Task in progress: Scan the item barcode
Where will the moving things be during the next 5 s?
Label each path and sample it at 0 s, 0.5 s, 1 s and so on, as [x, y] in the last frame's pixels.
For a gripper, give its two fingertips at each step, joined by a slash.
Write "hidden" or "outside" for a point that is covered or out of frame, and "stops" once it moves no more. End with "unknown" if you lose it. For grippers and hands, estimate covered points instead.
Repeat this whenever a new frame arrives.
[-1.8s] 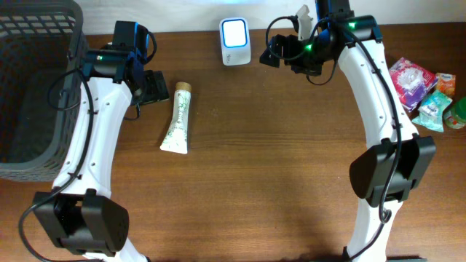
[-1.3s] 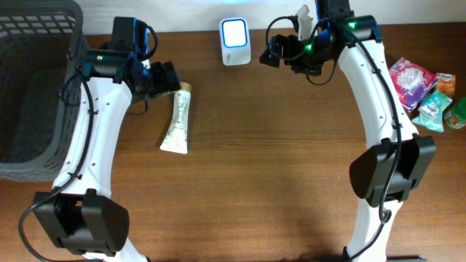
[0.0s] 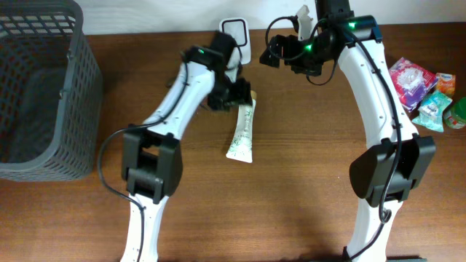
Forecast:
white tube with gold cap: [243, 128] [243, 128] [243, 128] [248, 139] [253, 149] [240, 141] [232, 54] [232, 40] [339, 55] [456, 125] [451, 144]
robot's left gripper: [233, 112]/[254, 108] [147, 112]/[181, 108] [143, 116]/[177, 111] stops
robot's right gripper: [262, 60]/[290, 67] [259, 57]/[286, 67] [241, 116]/[258, 118] [248, 122]/[249, 122] [255, 143]/[255, 143] [240, 135]/[240, 135] [237, 33]/[237, 33] [243, 28]/[243, 28] [331, 34]/[331, 34] outside outside

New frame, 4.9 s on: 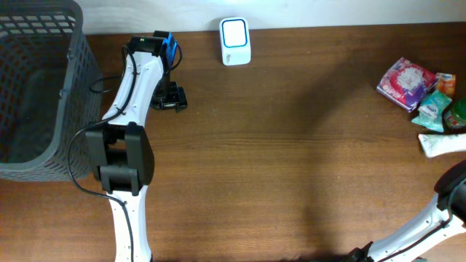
robot's left gripper: [143, 116]/[177, 111] [143, 116]/[177, 111] [143, 116]/[177, 111] [143, 116]/[177, 111] [144, 116]/[177, 112] [144, 116]/[177, 112] [144, 116]/[177, 112] [144, 116]/[177, 112] [144, 116]/[177, 112] [144, 116]/[177, 112] [150, 72]/[186, 65]
robot's right gripper: outside [462, 94]/outside [363, 148]/[401, 173] [347, 145]/[384, 166] [336, 154]/[372, 159] [328, 159]/[368, 151] [329, 159]/[367, 156] stops

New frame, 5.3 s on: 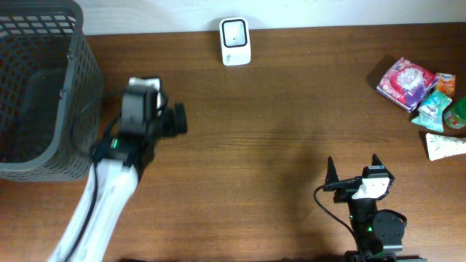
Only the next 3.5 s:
robot's left gripper: [143, 114]/[180, 110] [127, 161]/[169, 163] [126, 155]/[168, 163] [118, 167]/[157, 164] stops

